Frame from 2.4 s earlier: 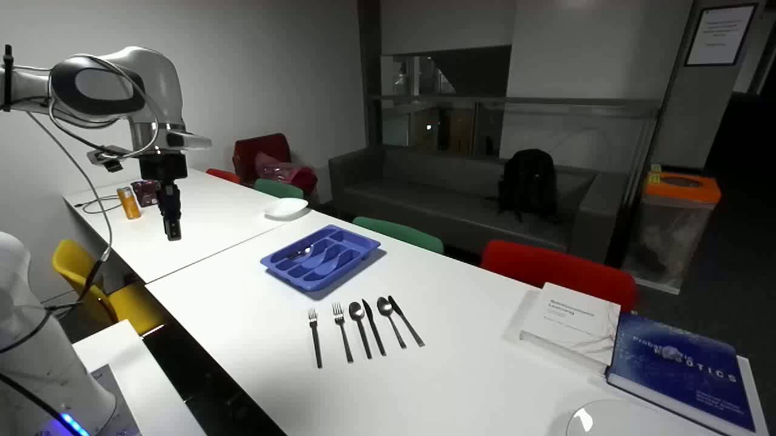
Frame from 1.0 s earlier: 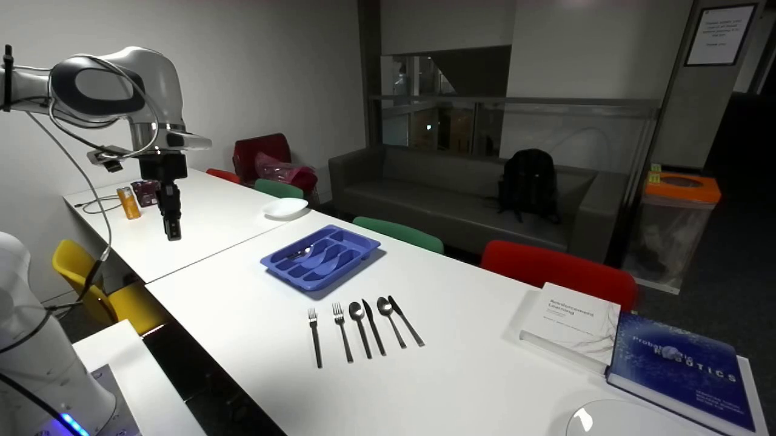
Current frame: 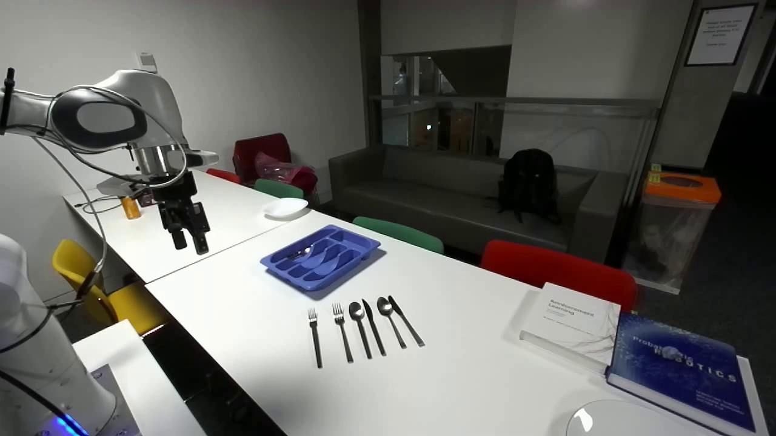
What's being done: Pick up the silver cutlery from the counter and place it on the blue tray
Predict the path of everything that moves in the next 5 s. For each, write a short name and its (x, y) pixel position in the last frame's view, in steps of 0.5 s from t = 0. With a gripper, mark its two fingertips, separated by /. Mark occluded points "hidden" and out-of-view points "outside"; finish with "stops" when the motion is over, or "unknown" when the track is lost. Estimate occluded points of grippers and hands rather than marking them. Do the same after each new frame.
gripper: (204, 253)/(185, 249) (219, 268)/(186, 263) (225, 303)/(190, 293) (236, 315)/(202, 302) (237, 312)/(203, 300) (266, 304)/(231, 299) (278, 313)/(242, 312) (286, 315)/(249, 316) (298, 328)/(261, 330) (307, 338)/(271, 339) (314, 345)/(278, 346)

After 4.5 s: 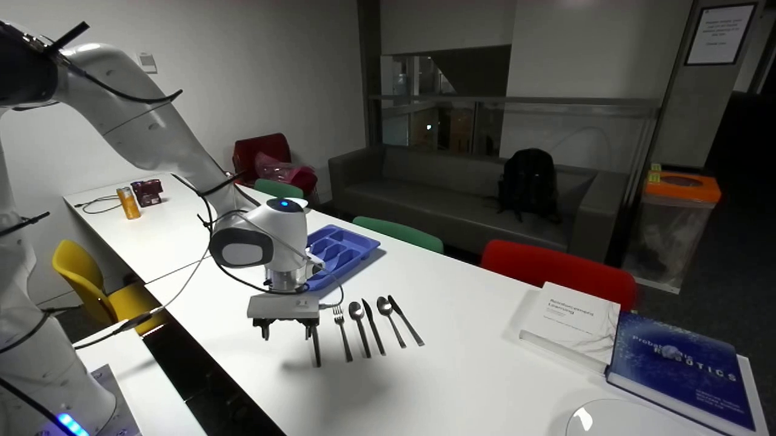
gripper: (307, 338)/(270, 339) (314, 345)/(278, 346) (314, 346)/(279, 347) (314, 346)/(279, 347) (318, 344)/(282, 345) (328, 343)/(291, 348) (326, 340)/(290, 344) (323, 342)/(287, 344) (320, 348)/(285, 350) (324, 347)/(293, 350) (313, 349)/(302, 350)

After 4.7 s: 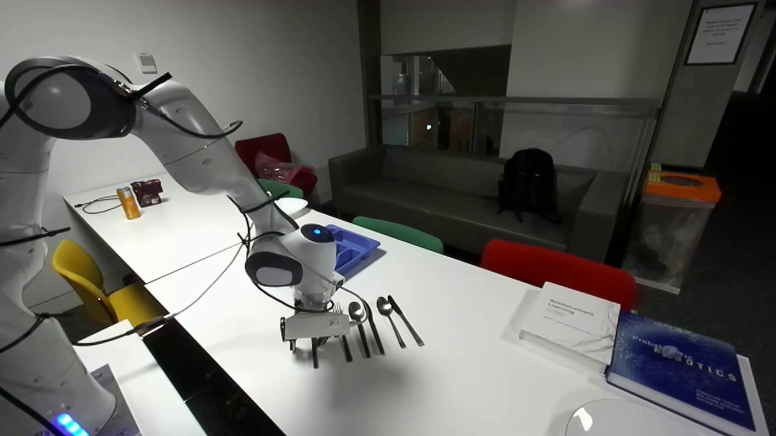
gripper: (320, 348)/(296, 351) (310, 349)/(305, 349) (311, 339)/(311, 339) (317, 309)/(317, 309) (314, 297)/(314, 297) (316, 294)/(308, 296) (321, 300)/(294, 305) (319, 307)/(284, 311) (315, 315)/(279, 318) (316, 330)/(280, 334) (327, 339)/(292, 345)

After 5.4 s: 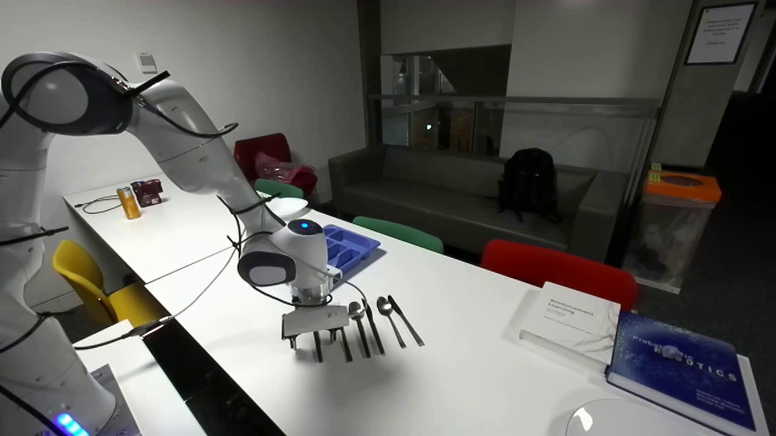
silver fork: (315, 332) (315, 332) (320, 332) (324, 324) (320, 302) (317, 284) (316, 273) (314, 271) (315, 269) stops
gripper: (331, 342)/(298, 348) (330, 344)/(309, 348) (326, 343)/(321, 344) (328, 339)/(324, 339) (327, 314)/(322, 315) (319, 293)/(315, 293) (316, 280)/(313, 280) (313, 280)/(309, 279) (313, 280)/(309, 280) (314, 279)/(310, 279) (316, 273)/(314, 273)

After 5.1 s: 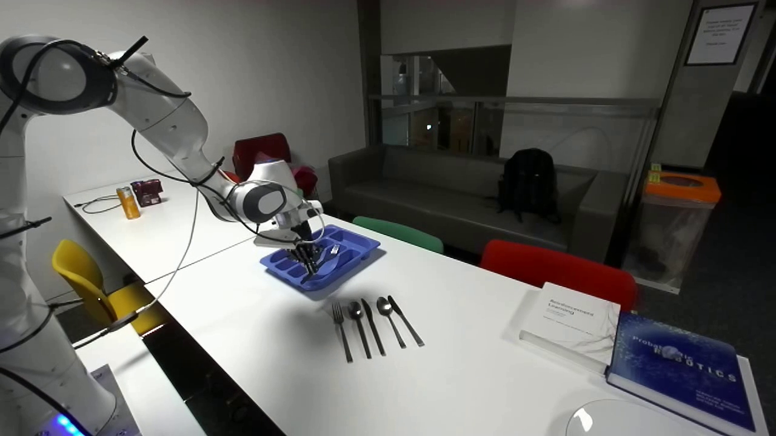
silver fork: (319, 264) (323, 261) (331, 257) (334, 257) (335, 257) stops
gripper: (316, 273)/(313, 272) (318, 269)/(316, 269) (324, 267)/(321, 266) (326, 267)/(324, 267) (327, 267)/(324, 266) (325, 268)/(323, 267) (326, 270)/(324, 269) (326, 272)/(324, 272) (330, 274)/(321, 270) (336, 265)/(319, 260) (339, 251)/(319, 248)

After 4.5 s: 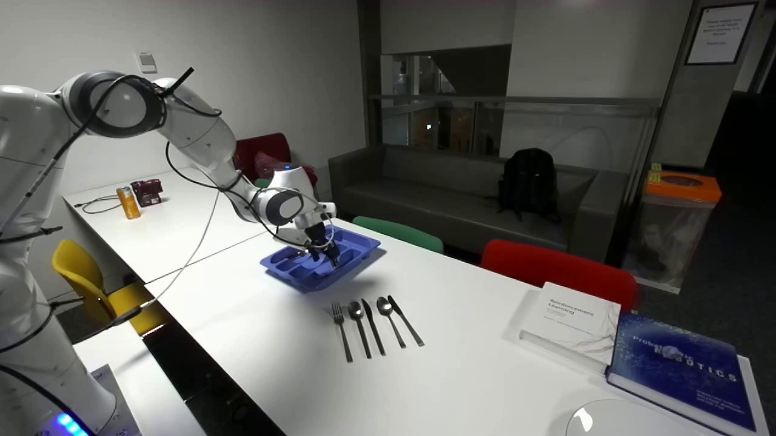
gripper: (336, 267)/(318, 261) (340, 251)/(320, 248) (335, 255)/(311, 255) (335, 266)/(306, 270) (334, 279)/(303, 285) (330, 289)/(298, 295) (330, 290)/(298, 295) (330, 290)/(298, 295) (329, 290)/(297, 295) (329, 293)/(297, 298) (332, 297)/(300, 302)

